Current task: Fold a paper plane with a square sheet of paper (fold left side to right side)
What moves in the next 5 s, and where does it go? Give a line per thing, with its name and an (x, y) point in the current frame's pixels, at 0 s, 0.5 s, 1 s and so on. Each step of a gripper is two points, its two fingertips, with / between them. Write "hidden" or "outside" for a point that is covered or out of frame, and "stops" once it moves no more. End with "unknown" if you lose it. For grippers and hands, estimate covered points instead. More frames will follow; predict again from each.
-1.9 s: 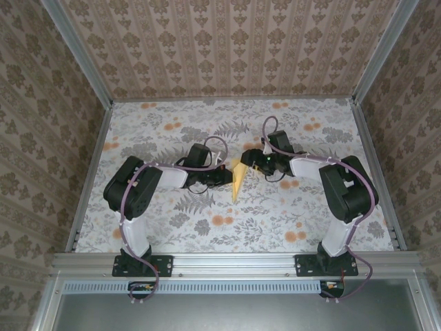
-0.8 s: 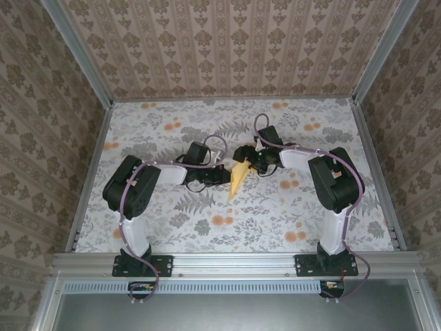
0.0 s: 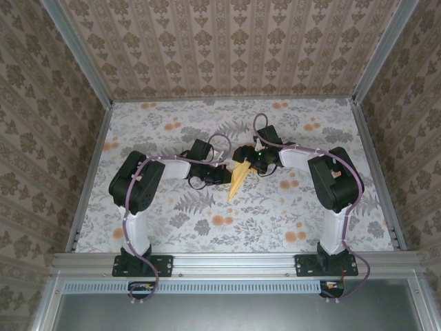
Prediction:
robot's left gripper: (232, 181)/(232, 181) (233, 182)/(233, 182) (233, 182)/(233, 182) (233, 182)/(233, 182) (233, 182)/(234, 182) (231, 180)/(233, 179) (239, 182)/(240, 182) (238, 187)/(239, 187) (237, 190)/(238, 190) stops
robot's right gripper: (235, 160)/(249, 168) (235, 159)/(250, 167) (244, 159)/(252, 163) (241, 169)/(244, 170) (245, 173)/(247, 174) (247, 175)/(247, 175) (247, 174)/(247, 175) (247, 175)/(247, 175) (247, 175)/(247, 175) (247, 175)/(247, 175) (249, 165)/(249, 165)

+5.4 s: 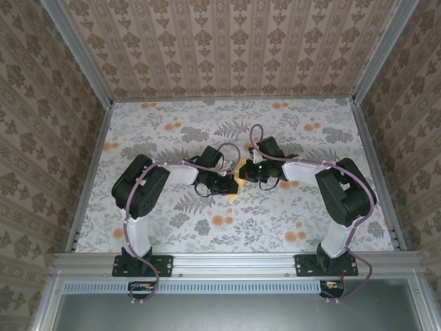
robot's right gripper: (239, 176)/(239, 176) (241, 181)/(241, 181) (243, 179)/(243, 179) (251, 168)/(251, 168) (260, 159)/(260, 159) (253, 161)/(253, 161) (243, 176)/(243, 176) stops

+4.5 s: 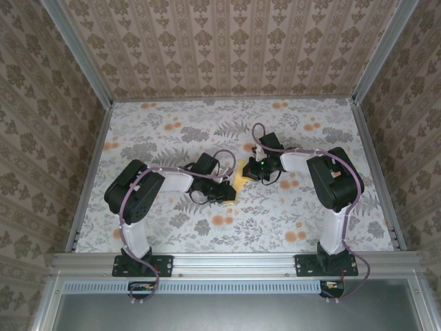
robot's left gripper: (235, 201)/(236, 200) (235, 197)/(237, 196) (233, 200)/(235, 199) (232, 200)/(232, 200) (227, 206)/(227, 206) (237, 193)/(237, 193) (234, 198)/(234, 198) (226, 205)/(227, 205) (205, 177)/(212, 176) (185, 175)/(194, 171) (181, 174)/(191, 170)
robot's right gripper: (243, 176)/(244, 177) (244, 177)/(244, 177) (244, 177)/(244, 177) (244, 177)/(244, 177) (244, 177)/(244, 177) (244, 177)/(244, 177) (244, 177)/(244, 177) (245, 173)/(248, 174) (245, 161)/(264, 165) (236, 174)/(253, 176) (248, 175)/(248, 175)

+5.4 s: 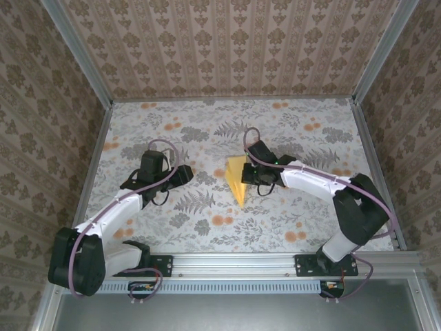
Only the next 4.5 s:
yellow paper plane: (238, 177) (249, 182) (251, 184) (250, 182) (252, 154) (253, 148) stops
robot's left gripper: (180, 176)/(190, 172) (179, 173)/(191, 169) (178, 173)/(190, 169) (177, 174)/(189, 169) (171, 162)/(190, 159) (170, 165)/(190, 161) (170, 163)/(190, 159) (143, 158)/(164, 149) (122, 171)/(147, 166) (132, 160)/(156, 160)
robot's right gripper: (246, 177)/(247, 177) (256, 179)/(266, 180) (246, 192)/(257, 191) (249, 193)/(251, 193) (250, 157)/(251, 157) (253, 157)/(255, 157) (252, 156)/(261, 156) (271, 154)/(297, 154) (299, 160)/(324, 163) (296, 157)/(320, 158)

